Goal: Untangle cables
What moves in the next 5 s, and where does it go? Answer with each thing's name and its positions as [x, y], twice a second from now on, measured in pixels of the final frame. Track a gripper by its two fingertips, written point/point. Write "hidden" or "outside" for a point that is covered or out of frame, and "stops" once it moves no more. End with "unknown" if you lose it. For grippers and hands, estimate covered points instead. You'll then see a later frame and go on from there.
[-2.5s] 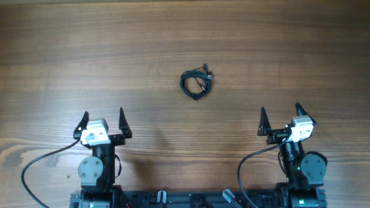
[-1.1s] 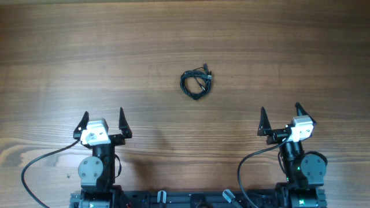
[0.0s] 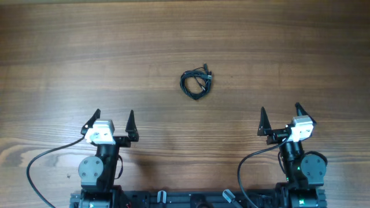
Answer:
robot's left gripper: [100, 110]/[131, 111] [83, 106]/[119, 106] [75, 55]/[114, 54] [80, 19]/[117, 22] [76, 10]/[117, 14] [75, 7]/[116, 11] outside/[117, 2] outside/[121, 4] outside/[121, 5] outside [96, 3]/[132, 11]
robot's right gripper: [263, 108]/[295, 103] [263, 108]/[295, 103] [263, 108]/[295, 103] [263, 108]/[295, 103] [263, 108]/[295, 103] [263, 107]/[294, 104] [280, 105]/[312, 106] [317, 78]/[362, 85] [296, 21]/[341, 16] outside outside

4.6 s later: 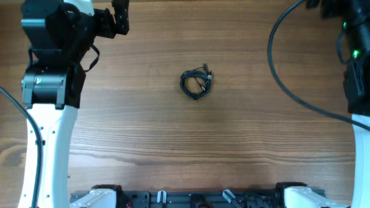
robot's left gripper: outside [98, 9]/[134, 17] [91, 23]/[130, 33] [99, 34]/[134, 42] [109, 47]/[139, 49] [125, 56]/[153, 60] [132, 61]/[159, 66] [151, 67]/[174, 73] [166, 76]/[189, 83] [175, 81]/[192, 87] [177, 78]/[190, 83]
robot's right gripper: outside outside [316, 13]/[365, 15] [297, 36]/[337, 41] [285, 55]/[319, 63] [262, 75]/[291, 80] [252, 78]/[280, 78] [239, 80]/[262, 75] [236, 81]/[257, 75] [233, 83]/[253, 76] [233, 83]/[252, 77]

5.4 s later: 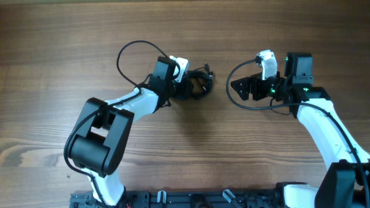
tangled black cables: [198, 83] [199, 83] [199, 83] [199, 83] [199, 83] [199, 83] [200, 84] [199, 80] [195, 74] [194, 67] [201, 68]
robot's left gripper: [181, 82]/[193, 86] [185, 80]/[187, 81] [187, 71]/[189, 72] [184, 63]/[191, 65] [181, 79]/[189, 81] [183, 82]/[190, 84] [188, 80]/[188, 80] [190, 70]/[190, 70] [192, 64]/[192, 64] [190, 54]/[191, 54] [201, 53]/[201, 53]
robot's right gripper: [232, 84]/[251, 77] [232, 84]/[252, 78] [232, 84]/[252, 78] [232, 84]/[252, 78] [232, 84]/[252, 78] [231, 84]/[251, 78] [231, 84]/[251, 78] [232, 84]/[252, 79] [224, 80]/[245, 77] [216, 75]/[234, 73] [216, 74]/[229, 71]

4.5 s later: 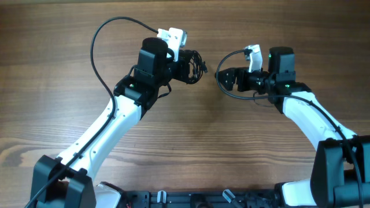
tangled black cables: [194, 67] [201, 68] [202, 68] [203, 68] [202, 68] [205, 67] [212, 66] [220, 65] [222, 62] [225, 62] [225, 68]
robot's left gripper: [190, 54]/[191, 54] [201, 53]/[201, 53] [203, 53]/[204, 53] [203, 53]/[204, 53] [206, 55]/[206, 55] [200, 56]/[201, 56] [174, 51]/[174, 51] [155, 48]/[155, 48] [180, 63]/[189, 65] [202, 66]/[210, 70] [207, 64]/[215, 71]
robot's right gripper: [216, 75]/[234, 73] [216, 74]/[229, 71] [213, 75]/[224, 70] [215, 74]/[220, 71] [207, 75]/[208, 74] [212, 70]/[212, 70] [227, 64]/[228, 64] [242, 59]/[243, 59] [245, 55]/[245, 55] stops

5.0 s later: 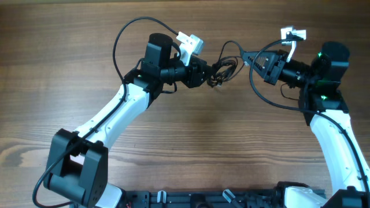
tangled black cables: [225, 68] [220, 71] [217, 73] [218, 77] [193, 60] [187, 56] [183, 65] [182, 70] [188, 69] [197, 71] [207, 74]
robot's left gripper: [207, 64]/[215, 71] [207, 62]/[215, 68] [213, 73]/[216, 75] [215, 74]/[215, 75] [187, 58]/[187, 58] [149, 43]/[149, 43] [111, 35]/[111, 35] [96, 35]/[96, 35] [129, 43]/[130, 43] [181, 54]/[181, 54] [207, 58]/[210, 60]
robot's right gripper: [244, 55]/[244, 55] [243, 55]/[243, 55] [243, 55]/[243, 55] [243, 55]/[243, 55] [244, 55]/[244, 55] [261, 66]/[261, 66] [300, 78]/[300, 78] [317, 85]/[317, 86] [297, 79]/[298, 79] [293, 78]/[294, 79] [293, 78]/[294, 78]

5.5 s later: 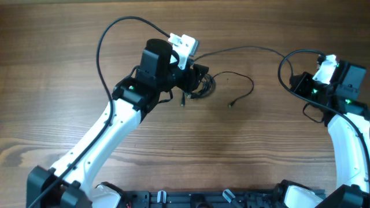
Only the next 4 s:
tangled black cables: [217, 78] [215, 78] [214, 78] [214, 78] [213, 77] [207, 72] [196, 67] [204, 73] [202, 73]
robot's left gripper: [193, 62]/[207, 69] [194, 82]/[205, 86] [192, 83]/[200, 87] [189, 71]/[200, 76] [191, 80]/[191, 80] [172, 55]/[172, 55] [168, 41]/[168, 41] [192, 41]/[192, 41] [194, 36]/[194, 36]
robot's right gripper: [291, 79]/[292, 79] [273, 76]/[274, 76] [273, 75]/[274, 75] [273, 73]/[273, 73] [272, 72]/[272, 73] [273, 76]/[274, 76] [268, 77]/[283, 82] [231, 82]/[244, 76] [201, 86]/[209, 78]

